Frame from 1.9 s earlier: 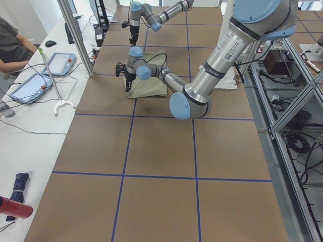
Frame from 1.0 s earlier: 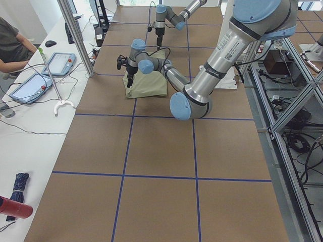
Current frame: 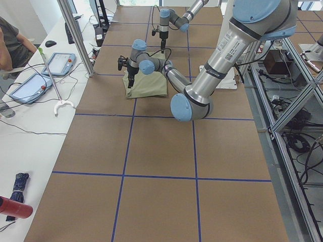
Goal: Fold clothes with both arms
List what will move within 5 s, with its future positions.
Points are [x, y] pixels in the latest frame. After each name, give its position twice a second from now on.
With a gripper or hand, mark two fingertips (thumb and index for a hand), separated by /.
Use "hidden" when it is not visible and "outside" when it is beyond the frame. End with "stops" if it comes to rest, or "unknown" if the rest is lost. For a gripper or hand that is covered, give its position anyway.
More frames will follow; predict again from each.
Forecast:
olive green shirt: [146, 75] [146, 75] [147, 74] [160, 68] [172, 62] [177, 60] stops
robot's left gripper: [129, 88]/[129, 79] [130, 90]/[130, 81] [130, 90]/[130, 81] [130, 90]/[130, 81] [130, 88]/[130, 79] [132, 86]/[132, 77] [151, 84]/[150, 74] [169, 82]/[167, 73] [175, 85]/[171, 76] [177, 86]/[173, 79] [176, 83]/[175, 82]
robot's right gripper: [163, 53]/[164, 50] [162, 54]/[163, 51] [163, 53]/[163, 53] [173, 50]/[173, 50] [198, 47]/[198, 47] [209, 46]/[209, 45] [195, 42]/[195, 40] [180, 34]/[181, 33] stops

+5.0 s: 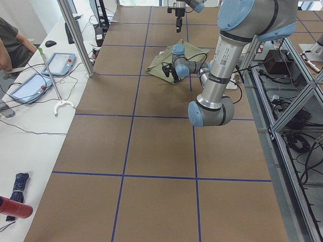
olive green shirt: [177, 61] [174, 63] [171, 64] [168, 66] [161, 69] [154, 71] [149, 73] [147, 74] stops
robot's left gripper: [176, 83]/[175, 82] [172, 82]/[172, 81] [159, 82]/[159, 82] [151, 85]/[150, 84] [136, 86]/[136, 85] [123, 84]/[123, 84] [116, 80]/[116, 80] [112, 81]/[112, 75] [114, 84]/[115, 74] [123, 87]/[125, 77] [134, 82]/[136, 72]
robot's right gripper: [178, 33]/[179, 32] [176, 32]/[177, 31] [174, 32]/[175, 31] [173, 32]/[174, 32] [173, 32]/[174, 32] [173, 32]/[174, 32] [173, 33]/[174, 32] [171, 34]/[173, 33] [169, 38]/[170, 35] [166, 48]/[166, 43] [168, 59]/[167, 53]

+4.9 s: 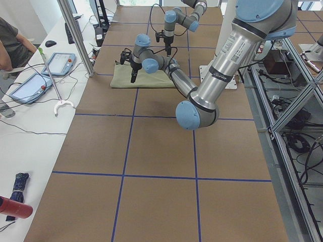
robot's left gripper: [132, 83]/[134, 73] [139, 80]/[141, 69] [140, 80]/[142, 70] [141, 80]/[143, 70] [141, 80]/[143, 70] [142, 80]/[144, 70] [142, 80]/[144, 70] [143, 80]/[145, 70] [143, 81]/[145, 71] stops
robot's right gripper: [168, 58]/[166, 51] [171, 63]/[168, 57] [172, 65]/[169, 58] [173, 65]/[169, 58] [172, 64]/[169, 57] [172, 61]/[169, 54] [173, 57]/[169, 50] [169, 56]/[166, 49] [165, 61]/[162, 54] [167, 62]/[164, 55] [168, 62]/[165, 55]

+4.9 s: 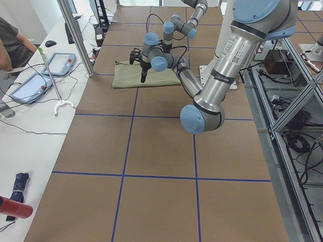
robot's left gripper: [142, 82]/[145, 73] [142, 83]/[144, 73] [143, 82]/[145, 72] [143, 82]/[145, 72] [143, 81]/[145, 71] [142, 78]/[144, 68] [142, 78]/[144, 68] [142, 78]/[144, 68] [142, 78]/[144, 68] [154, 79]/[154, 68] [176, 82]/[173, 72]
robot's right gripper: [168, 62]/[165, 55] [167, 60]/[163, 53] [165, 58]/[162, 50] [163, 55]/[160, 48] [157, 55]/[154, 48] [149, 61]/[146, 54] [144, 62]/[142, 55] [141, 58]/[138, 51] [139, 57]/[137, 50] [144, 53]/[141, 47] [152, 47]/[149, 42]

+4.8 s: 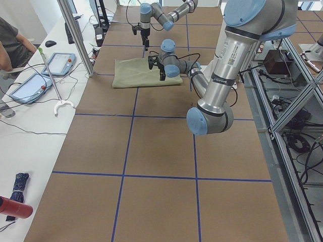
person's hand: outside outside outside outside [37, 40]/[42, 41] [41, 40]/[46, 41] [47, 40]/[52, 42] [50, 40]/[56, 42] stops
robot's left gripper: [167, 81]/[165, 70] [182, 83]/[179, 73] [182, 84]/[178, 75] [181, 85]/[178, 77] [180, 84]/[178, 77] [179, 82]/[178, 80] [179, 80]/[179, 80] [181, 77]/[181, 77] stops
robot's right gripper: [149, 49]/[146, 44] [153, 46]/[151, 41] [153, 46]/[151, 42] [153, 47]/[151, 42] [153, 47]/[151, 42] [153, 47]/[151, 42] [154, 48]/[153, 44] [164, 55]/[165, 50] [173, 62]/[176, 57] [175, 64]/[178, 59] [175, 65]/[178, 59]

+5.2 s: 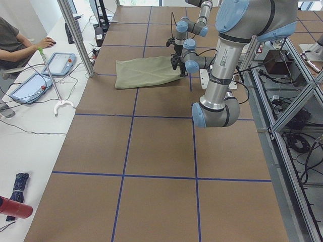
olive green shirt: [148, 72] [148, 72] [148, 72] [149, 72] [155, 72] [161, 72] [163, 73] [159, 74] [155, 75] [153, 75] [152, 75]
robot's left gripper: [182, 76]/[182, 76] [182, 76]/[181, 76] [181, 77]/[181, 77] [182, 77]/[182, 77] [186, 75]/[186, 75] [197, 71]/[197, 71] [195, 70]/[195, 70] [177, 69]/[177, 69] [159, 72]/[159, 72] [151, 79]/[151, 79] [147, 80]/[147, 79]
robot's right gripper: [175, 65]/[178, 60] [175, 65]/[178, 61] [177, 63]/[177, 63] [176, 63]/[177, 62] [181, 60]/[181, 60] [188, 57]/[188, 57] [185, 58]/[185, 57] [170, 55]/[170, 55] [159, 58]/[160, 58] [152, 62]/[152, 62] [146, 63]/[146, 63]

